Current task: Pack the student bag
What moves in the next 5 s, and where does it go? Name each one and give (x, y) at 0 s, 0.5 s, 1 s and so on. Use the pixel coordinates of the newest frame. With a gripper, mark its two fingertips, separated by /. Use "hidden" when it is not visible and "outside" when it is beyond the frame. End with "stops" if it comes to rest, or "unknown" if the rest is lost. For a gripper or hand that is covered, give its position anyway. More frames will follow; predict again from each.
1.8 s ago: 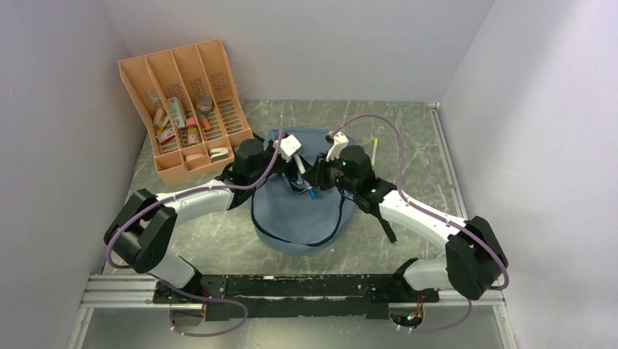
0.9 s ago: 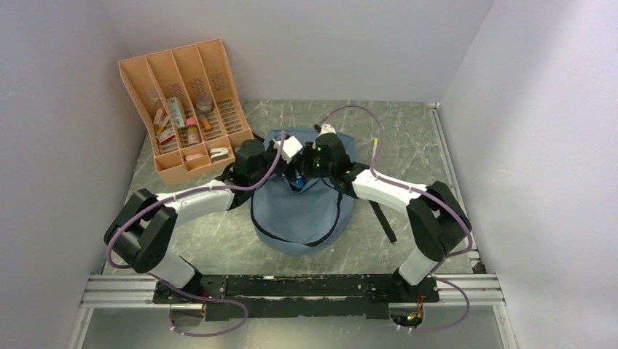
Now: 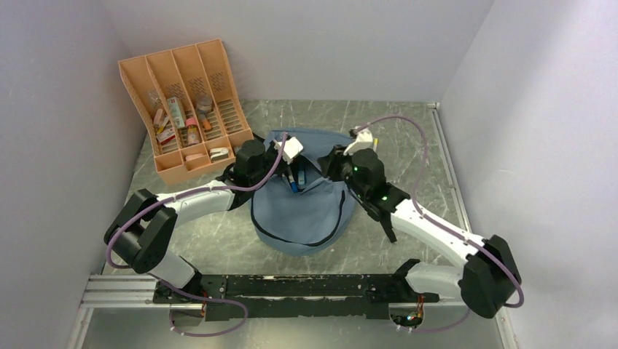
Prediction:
white pen with yellow cap: (374, 151) (374, 151) (374, 151) (373, 151) (375, 154) (356, 137) (335, 153) (314, 173) (302, 174) stops
robot's right gripper: (319, 158)/(327, 158) (368, 152)/(378, 156) (371, 151)/(378, 153) (370, 153)/(375, 154) (375, 157)/(377, 158) (358, 136)/(361, 136) (316, 187)/(318, 186) (310, 189)/(312, 188) (302, 168)/(305, 168) (297, 165)/(304, 165) (310, 170)/(315, 170)

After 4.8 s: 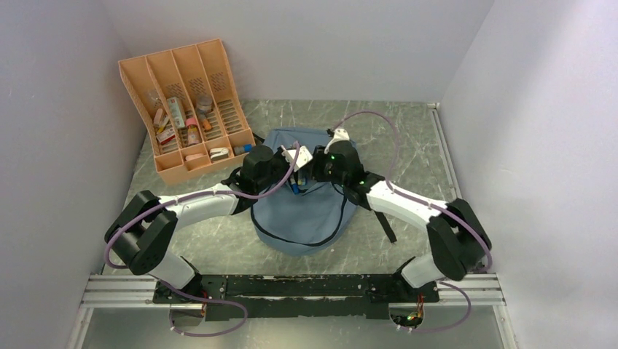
robot's left gripper: (300, 158)/(300, 158) (300, 158)/(300, 158) (300, 158)/(300, 158) (299, 157)/(299, 157) (297, 157)/(297, 157) (297, 156)/(297, 156) (299, 157)/(299, 157) (302, 161)/(302, 161) (304, 172)/(306, 176) (295, 168)/(304, 186) (254, 153)/(279, 157)
robot's right gripper: (304, 166)/(311, 166) (302, 178)/(305, 177) (293, 183)/(294, 182) (288, 179)/(288, 179) (291, 180)/(292, 180) (307, 178)/(307, 177) (306, 173)/(310, 172) (319, 166)/(324, 165) (329, 166)/(335, 165) (322, 163)/(330, 163) (303, 164)/(308, 163)

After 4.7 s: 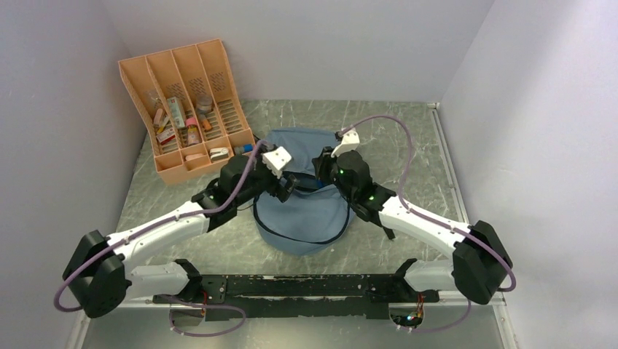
robot's left gripper: (281, 160)/(299, 181) (244, 162)/(269, 160) (242, 169)/(265, 165) (244, 175)/(266, 170) (252, 169)/(271, 166) (254, 181)/(264, 179) (253, 182)/(253, 182) (242, 167)/(242, 167) (235, 164)/(243, 161) (213, 164)/(226, 159) (195, 173)/(209, 166)
robot's right gripper: (314, 159)/(320, 158) (300, 173)/(305, 172) (309, 191)/(314, 190) (318, 169)/(329, 169) (343, 184)/(354, 188) (345, 195)/(349, 196) (349, 194)/(349, 194) (352, 181)/(358, 183) (304, 166)/(312, 161) (256, 169)/(260, 157) (264, 181)/(266, 171)

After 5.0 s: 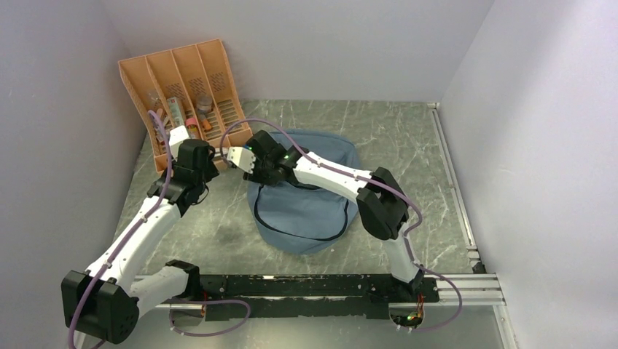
robot's left gripper: (195, 173)/(209, 166) (195, 172)/(209, 166) (195, 172)/(209, 166) (196, 172)/(210, 165) (231, 167)/(243, 164) (257, 167)/(268, 168) (273, 168)/(282, 176) (275, 165)/(284, 173) (279, 173)/(279, 173) (273, 175)/(273, 175) (270, 173)/(270, 173)
robot's right gripper: (264, 180)/(266, 170) (267, 185)/(268, 175) (267, 176)/(267, 176) (265, 166)/(265, 166) (285, 165)/(285, 165) (287, 151)/(287, 151) (287, 148)/(287, 148) (286, 150)/(286, 150) (287, 155)/(287, 155) (285, 168)/(285, 168) (293, 169)/(294, 169)

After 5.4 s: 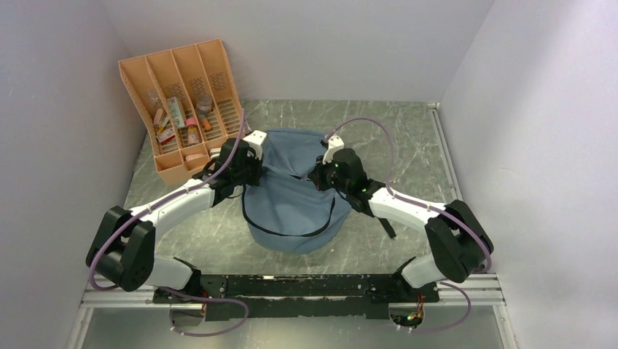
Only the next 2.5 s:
robot's left gripper: (261, 171)/(261, 171) (257, 171)/(257, 171) (257, 170)/(261, 172) (243, 152)/(259, 154) (219, 133)/(240, 130) (213, 130)/(234, 124)
robot's right gripper: (310, 174)/(310, 174) (329, 179)/(329, 179) (329, 181)/(331, 181) (339, 159)/(347, 158) (344, 145)/(371, 147) (354, 145)/(385, 144)

